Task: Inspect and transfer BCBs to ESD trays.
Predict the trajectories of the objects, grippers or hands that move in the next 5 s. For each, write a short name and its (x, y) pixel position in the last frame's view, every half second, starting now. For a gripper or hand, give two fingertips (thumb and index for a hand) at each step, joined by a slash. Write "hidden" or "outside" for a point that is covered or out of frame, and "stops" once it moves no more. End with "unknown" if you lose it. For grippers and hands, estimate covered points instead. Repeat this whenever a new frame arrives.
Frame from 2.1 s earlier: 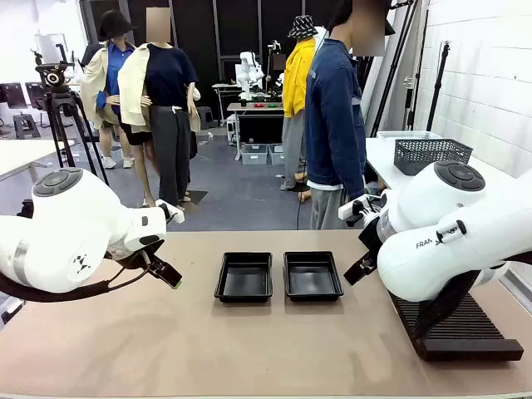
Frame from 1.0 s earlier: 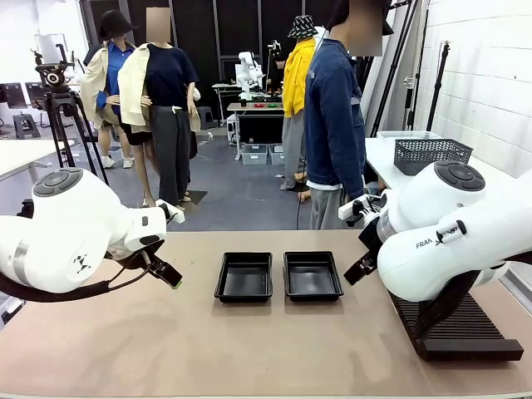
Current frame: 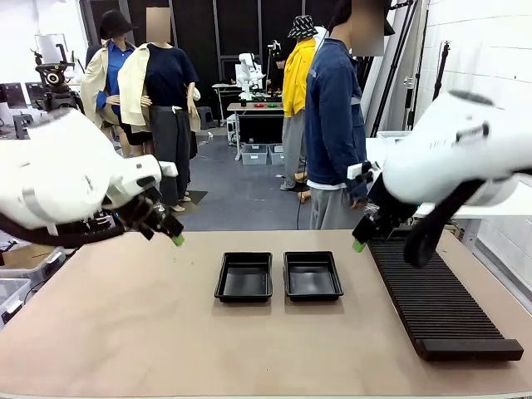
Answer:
hand on the left: (367, 204)/(363, 213) (417, 129)/(418, 137) (435, 160)/(440, 166) (435, 160)/(441, 167) (435, 151)/(441, 157) (423, 122)/(424, 127) (420, 122)/(421, 127) (417, 123)/(419, 127) (415, 125)/(418, 129) (413, 125)/(417, 132) (409, 123)/(413, 129)
robot's left gripper: (180, 244)/(153, 237) (146, 205)/(123, 209) (100, 183)/(87, 202) (49, 191)/(43, 219) (37, 195)/(34, 223) stops
robot's right gripper: (383, 236)/(357, 248) (397, 223)/(375, 221) (442, 226)/(435, 213) (481, 228)/(491, 212) (485, 226)/(498, 210) stops

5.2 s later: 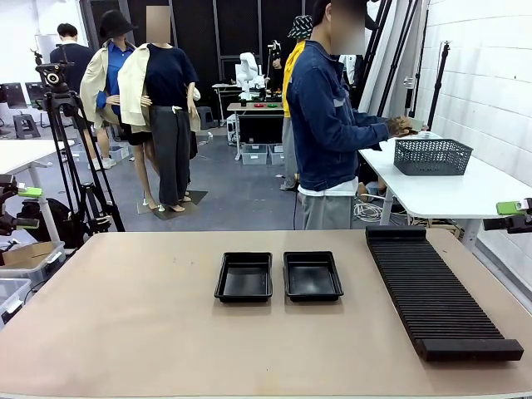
green circuit board: (412, 124) (409, 137) (401, 169) (394, 201) (417, 259) (429, 269) stops
hand on the left: (407, 122)/(411, 128) (403, 134)/(408, 141) (395, 160)/(399, 172) (387, 186)/(391, 202) (410, 245)/(417, 260) (422, 255)/(431, 268) (418, 253)/(431, 261) (382, 184)/(382, 195) (378, 180)/(377, 190) (413, 147)/(412, 157) (432, 148)/(435, 157)
hand on the right: (406, 119)/(412, 126) (401, 128)/(407, 138) (391, 149)/(395, 159) (381, 170)/(383, 180) outside outside outside outside outside outside outside
robot's right gripper: (483, 225)/(496, 210) (483, 225)/(496, 210) (483, 225)/(496, 210) (483, 225)/(496, 210) (483, 225)/(496, 210) (483, 225)/(496, 210) (483, 225)/(496, 210) (483, 225)/(496, 210) (479, 221)/(489, 206) (459, 217)/(463, 213) (440, 220)/(450, 233)

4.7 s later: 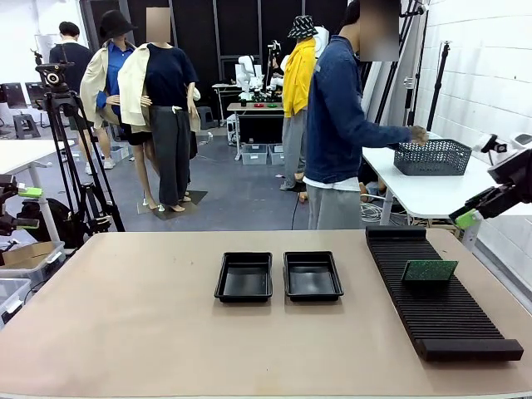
green circuit board: hidden hidden hidden hidden (424, 121) (423, 126) (427, 127) (431, 128) (427, 125) (422, 123) (416, 157)
hand on the left: (426, 134)/(426, 144) (436, 158)/(441, 165) (437, 158)/(442, 165) (436, 136)/(441, 142) (429, 120)/(432, 127) (425, 125)/(426, 131) (429, 127)/(428, 135) (433, 127)/(433, 136) (427, 123)/(428, 132) (421, 120)/(423, 128) (413, 150)/(416, 160)
hand on the right: outside outside outside outside (400, 118)/(407, 121) (408, 121)/(418, 123) (410, 122)/(421, 125) (413, 122)/(424, 125) (415, 119)/(424, 122) (416, 117)/(424, 119) outside
robot's right gripper: (451, 221)/(458, 224) (435, 220)/(446, 236) (437, 230)/(451, 253) (437, 238)/(452, 262) (435, 237)/(448, 260) (431, 243)/(444, 265) (427, 251)/(438, 272) (424, 251)/(433, 270) (424, 260)/(428, 268) (427, 265)/(427, 266) (427, 265)/(427, 266)

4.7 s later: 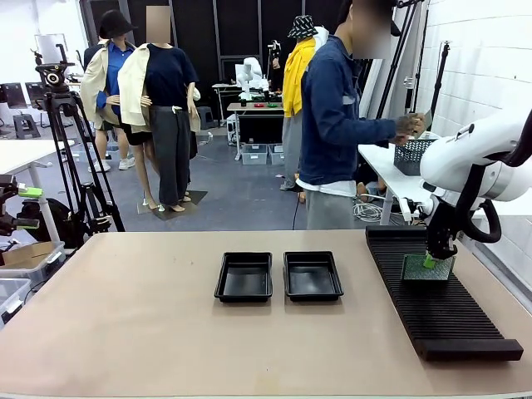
green circuit board: (428, 268) (428, 268) (428, 268) (428, 268) (428, 268) (428, 268) (428, 268) (428, 267) (428, 258) (430, 237) (423, 230)
green circuit board: (421, 122) (413, 180) (405, 238) (407, 243) stops
hand on the left: (418, 118)/(421, 126) (409, 171)/(413, 183) (400, 224)/(404, 239) (406, 229)/(411, 239) (404, 219)/(414, 227) (378, 187)/(386, 192) (337, 203)/(333, 211) (372, 178)/(370, 187) (418, 143)/(419, 152) (432, 153)/(438, 160) (430, 158)/(436, 165)
hand on the right: (416, 116)/(424, 117) outside outside outside outside outside outside outside outside (372, 135)/(372, 143) (375, 133)/(374, 141)
robot's right gripper: (427, 265)/(427, 266) (427, 265)/(427, 266) (427, 265)/(427, 266) (427, 265)/(427, 266) (427, 265)/(427, 266) (427, 265)/(427, 266) (427, 265)/(427, 266) (427, 265)/(427, 266) (426, 257)/(426, 257) (429, 234)/(430, 234) (423, 222)/(424, 222)

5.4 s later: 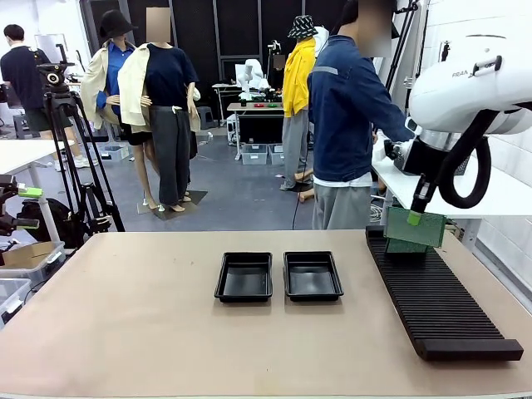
green circuit board: (415, 227) (388, 226) (352, 229) (311, 236) (274, 241) (250, 248) (246, 256) (243, 266) (242, 270) stops
robot's right gripper: (413, 222)/(412, 223) (385, 221)/(384, 221) (353, 224)/(352, 224) (312, 229)/(311, 229) (272, 233)/(272, 233) (252, 238)/(252, 238) (249, 247)/(248, 247) (246, 260)/(245, 259) stops

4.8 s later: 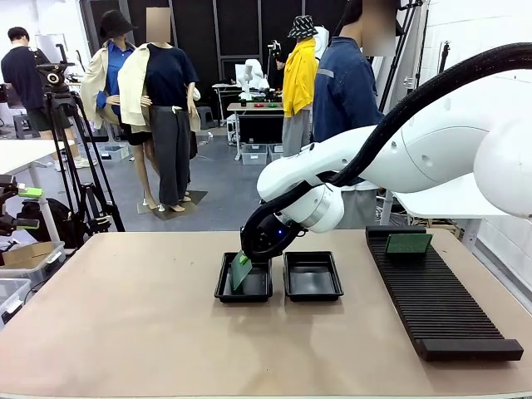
green circuit board: (242, 270) (241, 274) (243, 277) (246, 281) stops
robot's left gripper: (41, 196)/(38, 224) (41, 196)/(38, 224) (41, 196)/(38, 224) (41, 196)/(38, 224) (41, 196)/(38, 224) (41, 196)/(38, 224) (41, 196)/(38, 224) (50, 194)/(46, 221) (99, 192)/(87, 218) (141, 203)/(120, 224) (174, 222)/(145, 236)
robot's right gripper: (244, 261)/(243, 261) (245, 262)/(241, 261) (256, 261)/(237, 252) (277, 256)/(244, 245) (279, 257)/(246, 247) (279, 257)/(246, 247) (279, 257)/(246, 247) (282, 253)/(250, 241) (314, 241)/(284, 225) (357, 233)/(332, 211) (391, 227)/(373, 198)

